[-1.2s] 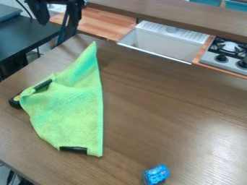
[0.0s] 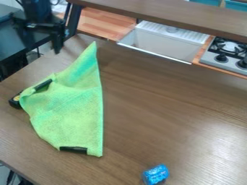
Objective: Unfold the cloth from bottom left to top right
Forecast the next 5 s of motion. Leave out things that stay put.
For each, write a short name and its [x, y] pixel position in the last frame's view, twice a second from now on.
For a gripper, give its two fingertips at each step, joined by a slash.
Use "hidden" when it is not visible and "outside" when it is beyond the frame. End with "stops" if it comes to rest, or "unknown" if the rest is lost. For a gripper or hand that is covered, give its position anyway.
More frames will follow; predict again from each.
green cloth: [69, 105] [69, 105] [69, 105] [69, 105] [69, 105] [69, 104] [69, 104] [72, 104] [78, 103] [87, 99] [93, 98]
black robot gripper: [29, 47]/[57, 53] [25, 60]/[52, 66] [24, 70]/[49, 78] [25, 78]/[50, 87] [29, 78]/[48, 85] [34, 77]/[45, 80] [39, 75]/[42, 76] [77, 75]/[80, 76] [117, 73]/[120, 73] [149, 63]/[153, 64] [162, 58]/[167, 59]

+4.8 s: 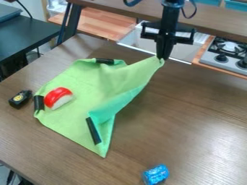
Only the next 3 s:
green cloth: [92, 98] [94, 99] [96, 99] [98, 99] [102, 101] [109, 103] [112, 103]
black robot gripper: [160, 59]/[165, 60] [163, 59]/[168, 59] [166, 64]/[170, 64] [170, 69]/[175, 69] [172, 70]/[177, 70] [173, 71]/[179, 70] [171, 71]/[183, 68]

